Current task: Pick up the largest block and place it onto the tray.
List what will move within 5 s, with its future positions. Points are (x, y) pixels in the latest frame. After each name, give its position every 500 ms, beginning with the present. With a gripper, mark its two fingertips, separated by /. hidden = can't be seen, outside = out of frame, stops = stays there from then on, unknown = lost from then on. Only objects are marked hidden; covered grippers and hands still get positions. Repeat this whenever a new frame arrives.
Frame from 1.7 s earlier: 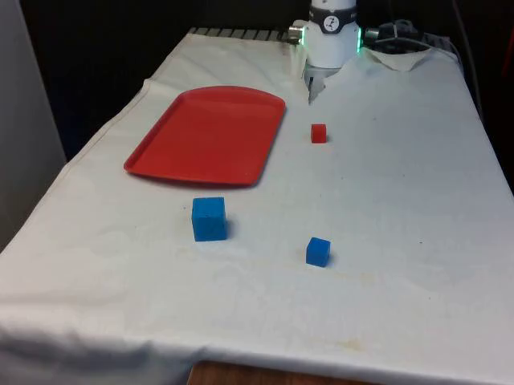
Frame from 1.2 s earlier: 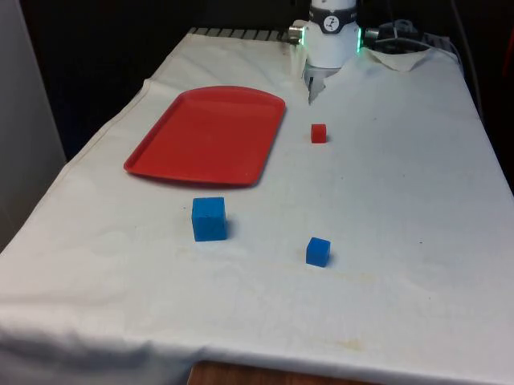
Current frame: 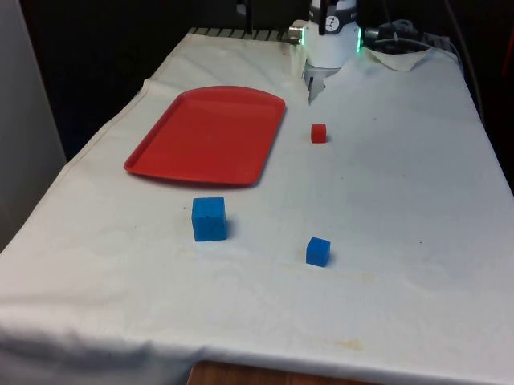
large blue block: (209, 219) (209, 219) (209, 219) (209, 219) (209, 219) (209, 219) (209, 219) (209, 219) (209, 219) (207, 218) (199, 202)
black robot gripper: (249, 33)/(322, 34) (224, 68)/(295, 73) (205, 101)/(273, 108) (190, 134)/(255, 140) (178, 156)/(243, 161) (177, 184)/(240, 187) (183, 201)/(245, 203) (186, 213)/(238, 214) (189, 225)/(230, 224) (189, 229)/(225, 228) (180, 213)/(218, 212)

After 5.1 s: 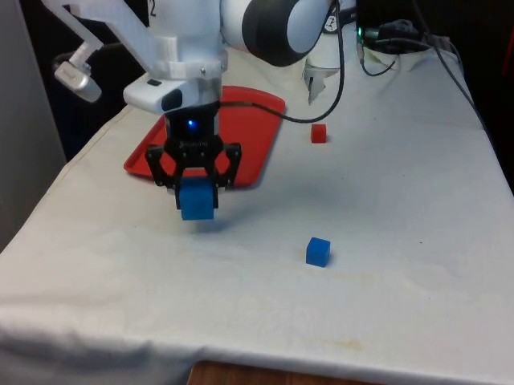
large blue block: (197, 198) (193, 168) (190, 142) (186, 115) (185, 106) (182, 96) (179, 89) (176, 83) (171, 78) (167, 76) (172, 81)
black robot gripper: (178, 209)/(216, 208) (174, 179)/(213, 176) (171, 153)/(210, 151) (167, 127)/(208, 125) (165, 117)/(206, 115) (163, 107)/(203, 105) (161, 100)/(200, 97) (158, 94)/(197, 90) (154, 89)/(191, 84) (151, 86)/(186, 81) (157, 91)/(190, 85)

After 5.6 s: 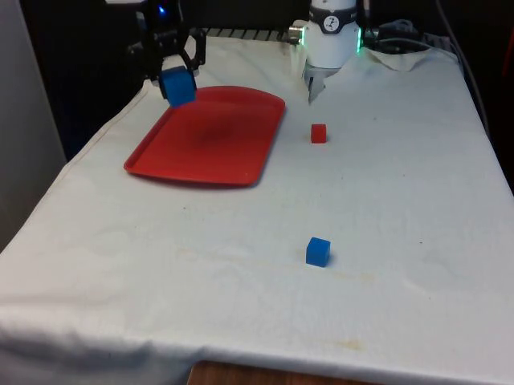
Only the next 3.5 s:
large blue block: (177, 87) (192, 101) (207, 115) (222, 129) stops
black robot gripper: (165, 98)/(195, 89) (179, 112)/(209, 102) (194, 126)/(222, 115) (209, 140)/(236, 128) (206, 140)/(240, 127) (201, 138)/(243, 122) (200, 128)/(243, 111) (200, 117)/(244, 99)

